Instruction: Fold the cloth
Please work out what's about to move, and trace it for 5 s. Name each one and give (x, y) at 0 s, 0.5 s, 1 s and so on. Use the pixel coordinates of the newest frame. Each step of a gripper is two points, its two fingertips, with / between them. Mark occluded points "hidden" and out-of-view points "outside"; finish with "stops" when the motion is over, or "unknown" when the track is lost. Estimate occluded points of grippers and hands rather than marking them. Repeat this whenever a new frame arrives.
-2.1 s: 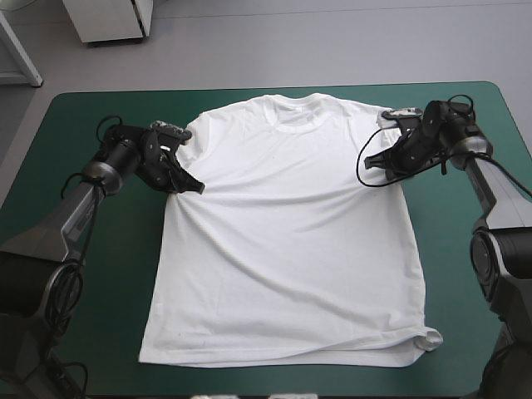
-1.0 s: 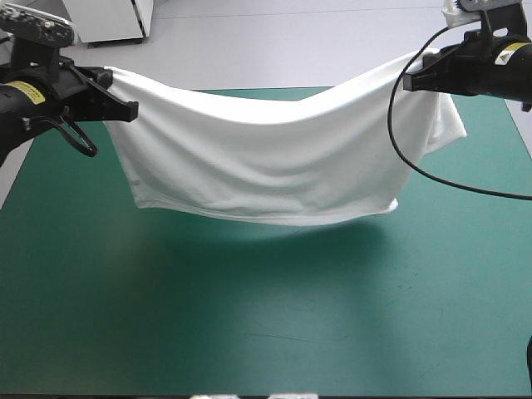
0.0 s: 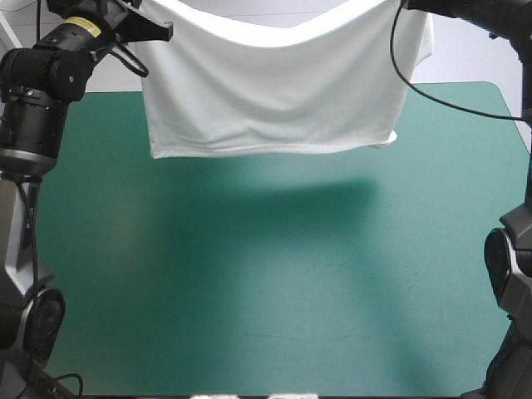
white T-shirt: (279, 81) (295, 94) (294, 147) (284, 182) (281, 206) (279, 210) (281, 213) (284, 217) stops
left gripper: (136, 3)/(141, 5) (158, 44)/(162, 46) (160, 121)/(164, 124) (160, 194)/(165, 197) (155, 239)/(159, 242) (153, 251)/(158, 254) (134, 221)/(149, 227) (115, 191)/(140, 200) (108, 181)/(137, 191) stops
right gripper: (427, 1)/(431, 0) (421, 39)/(425, 38) (409, 111)/(413, 110) (394, 196)/(398, 195) (393, 245)/(398, 243) (396, 249)/(402, 248) (403, 227)/(417, 224) (411, 205)/(431, 201) (412, 199)/(435, 196) (411, 203)/(433, 200) (411, 205)/(425, 204)

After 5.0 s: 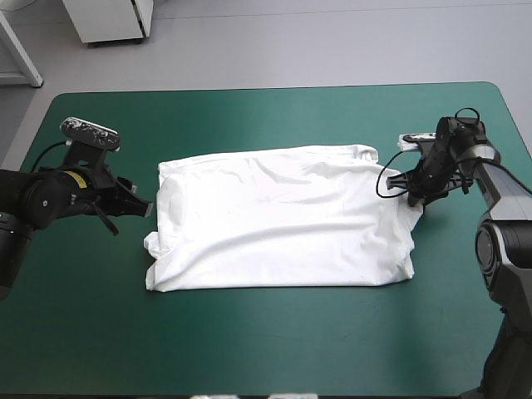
left gripper: (109, 181)/(138, 191) (109, 184)/(138, 194) (102, 186)/(132, 196) (98, 192)/(128, 204) (99, 213)/(126, 227) (139, 249)/(163, 261) (149, 261)/(171, 272) (160, 271)/(173, 278) (166, 274)/(172, 278) stops
right gripper: (411, 205)/(425, 204) (411, 193)/(415, 193) (346, 205)/(351, 203) (339, 204)/(360, 196) (370, 186)/(393, 180) (405, 244)/(432, 239) (407, 250)/(434, 246) (403, 254)/(428, 250) (396, 263)/(419, 256) (392, 268)/(415, 261) (391, 269)/(406, 266)

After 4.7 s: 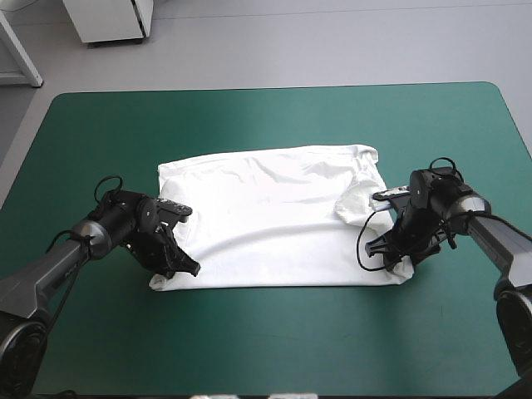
white T-shirt: (278, 219) (278, 219) (269, 223) (270, 215) (269, 207) (268, 200) stops
left gripper: (167, 275)/(171, 278) (167, 275)/(171, 278) (146, 271)/(150, 273) (144, 240)/(148, 243) (153, 217)/(157, 219) (163, 196)/(167, 199) (167, 198)/(173, 201) (157, 192)/(173, 199) (183, 188)/(199, 196) (233, 190)/(239, 193) (258, 197)/(262, 199)
right gripper: (390, 269)/(415, 263) (391, 269)/(398, 268) (392, 260)/(397, 258) (396, 230)/(401, 228) (389, 207)/(393, 206) (378, 188)/(382, 187) (374, 186)/(381, 184) (368, 182)/(386, 178) (378, 184)/(402, 180) (396, 190)/(423, 189) (392, 188)/(415, 185)

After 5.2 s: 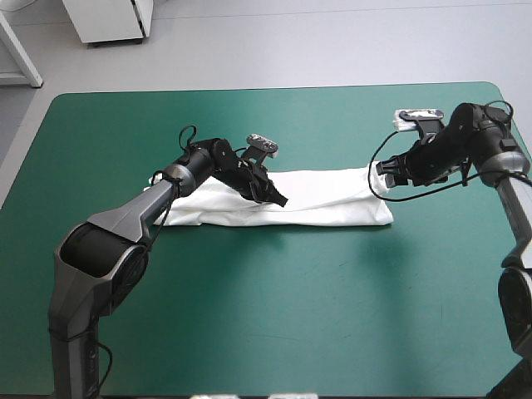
white T-shirt: (268, 199) (268, 199) (268, 199) (266, 196) (265, 190) (261, 186) (242, 186) (220, 190) (209, 198) stops
left gripper: (266, 200)/(270, 202) (266, 200)/(270, 202) (266, 200)/(270, 202) (266, 200)/(270, 202) (266, 200)/(270, 202) (237, 180)/(241, 182) (161, 143)/(165, 146) (107, 123)/(111, 125) (101, 125)/(105, 128) (93, 126)/(98, 129) (107, 130)/(111, 133)
right gripper: (388, 186)/(408, 183) (374, 192)/(386, 181) (366, 195)/(372, 186) (358, 183)/(362, 178) (354, 163)/(357, 158) (348, 150)/(351, 145) (293, 150)/(295, 146) (223, 166)/(226, 162) (202, 178)/(212, 173) (240, 161)/(259, 157) (281, 171)/(296, 161)

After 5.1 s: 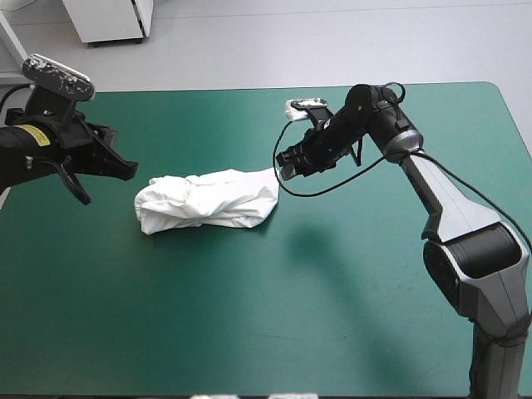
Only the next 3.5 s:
white T-shirt: (206, 200) (206, 200) (206, 200) (213, 200) (259, 195) (312, 194) (386, 211) (427, 225)
left gripper: (113, 131)/(117, 135) (111, 131)/(115, 134) (111, 131)/(115, 134) (112, 131)/(116, 134) (119, 132)/(123, 136) (128, 135)/(132, 138) (139, 139)/(143, 142) (144, 143)/(147, 146)
right gripper: (283, 178)/(296, 166) (270, 196)/(276, 178) (266, 196)/(271, 185) (271, 194)/(274, 190) (317, 184)/(321, 181) (374, 181)/(378, 179) (457, 212)/(462, 210) (503, 237)/(507, 235)

